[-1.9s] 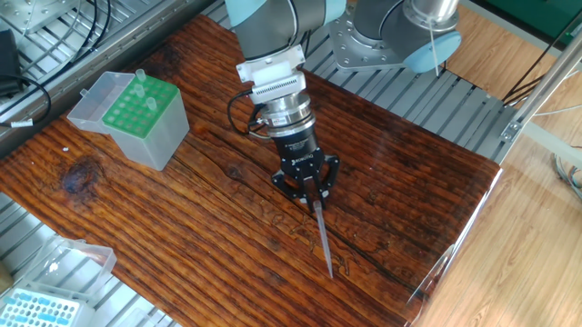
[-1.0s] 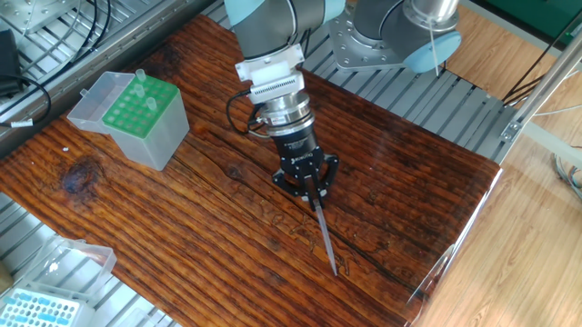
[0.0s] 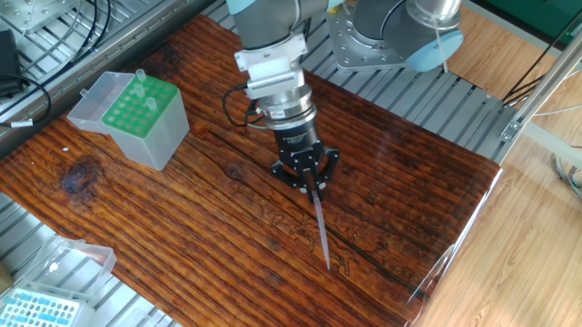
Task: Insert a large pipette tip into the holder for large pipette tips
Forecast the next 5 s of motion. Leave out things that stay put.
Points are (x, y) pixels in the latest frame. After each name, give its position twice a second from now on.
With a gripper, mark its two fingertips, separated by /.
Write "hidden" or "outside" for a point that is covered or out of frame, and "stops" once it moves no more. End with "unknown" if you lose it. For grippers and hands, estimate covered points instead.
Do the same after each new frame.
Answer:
large translucent pipette tip: (322, 228) (325, 219) (320, 205) (293, 177) (266, 152) (255, 132) (253, 126) (258, 128) (265, 132) (264, 127) (258, 113)
gripper: (319, 199)/(318, 199) (329, 193)/(329, 193) (325, 176)/(324, 176) (298, 150)/(298, 150) (267, 123)/(267, 123) (257, 106)/(256, 106) (255, 96)/(255, 96) (257, 97)/(256, 98) (265, 104)/(265, 104) (266, 101)/(266, 101) (259, 86)/(258, 86)

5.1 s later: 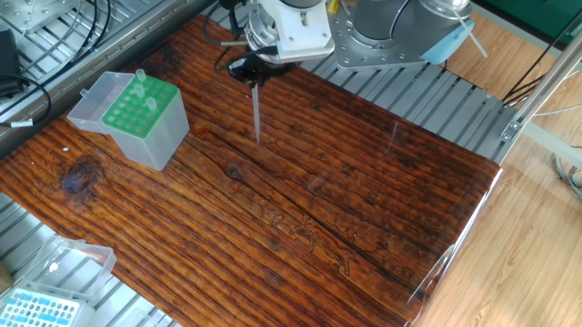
large translucent pipette tip: (256, 110) (253, 106) (249, 103) (251, 104) (262, 112) (267, 117) (267, 119) (267, 123) (266, 127) (262, 129) (259, 130)
gripper: (257, 84)/(257, 84) (254, 80)/(253, 80) (248, 74)/(247, 74) (251, 76)/(251, 76) (262, 85)/(261, 85) (267, 91)/(266, 91) (267, 94)/(267, 94) (267, 97)/(266, 97) (266, 100)/(265, 100) (263, 102)/(262, 102) (260, 103)/(259, 103)

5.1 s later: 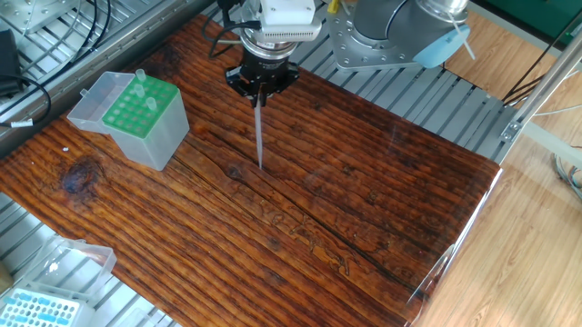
large translucent pipette tip: (258, 131) (256, 130) (256, 130) (255, 129) (253, 129) (252, 127) (250, 125) (237, 118) (215, 103) (194, 83) (175, 63)
gripper: (259, 103)/(259, 103) (257, 102)/(257, 102) (257, 102)/(257, 102) (256, 102)/(255, 102) (254, 102)/(253, 102) (253, 99)/(253, 99) (252, 94)/(252, 94) (239, 90)/(238, 90) (216, 73)/(215, 73) (193, 42)/(192, 42) (178, 24)/(177, 24)

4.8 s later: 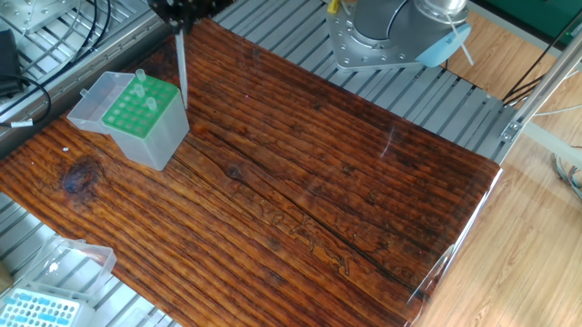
large translucent pipette tip: (182, 68) (165, 57) (147, 56) (135, 54) (127, 53) (127, 53) (126, 49) (125, 44) (125, 46) (129, 50) (131, 55)
gripper: (185, 31)/(184, 31) (167, 20)/(166, 20) (152, 17)/(151, 17) (135, 14)/(134, 15) (125, 16)/(124, 16) (125, 18)/(125, 18) (129, 12)/(129, 12) (123, 5)/(122, 6) (122, 9)/(122, 9) (124, 12)/(124, 13) (124, 19)/(124, 19)

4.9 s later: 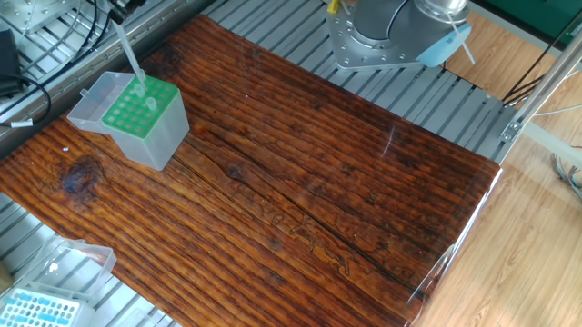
gripper: (124, 18)/(124, 18) (127, 27)/(127, 27) (123, 32)/(122, 32) (121, 29)/(121, 30) (120, 28)/(120, 28) (114, 23)/(114, 24) (114, 23)/(114, 23) (118, 22)/(118, 23) (120, 23)/(119, 23) (121, 25)/(121, 26) (122, 27)/(122, 28)

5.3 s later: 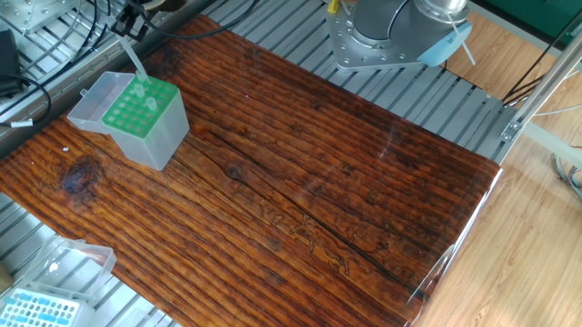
large translucent pipette tip: (130, 52) (134, 54) (136, 55) (139, 55) (142, 55) (144, 53) stops
gripper: (125, 29)/(125, 29) (128, 29)/(128, 30) (130, 29)/(130, 29) (133, 28)/(133, 29) (136, 28)/(136, 28) (138, 26)/(138, 27) (140, 26)/(140, 26) stops

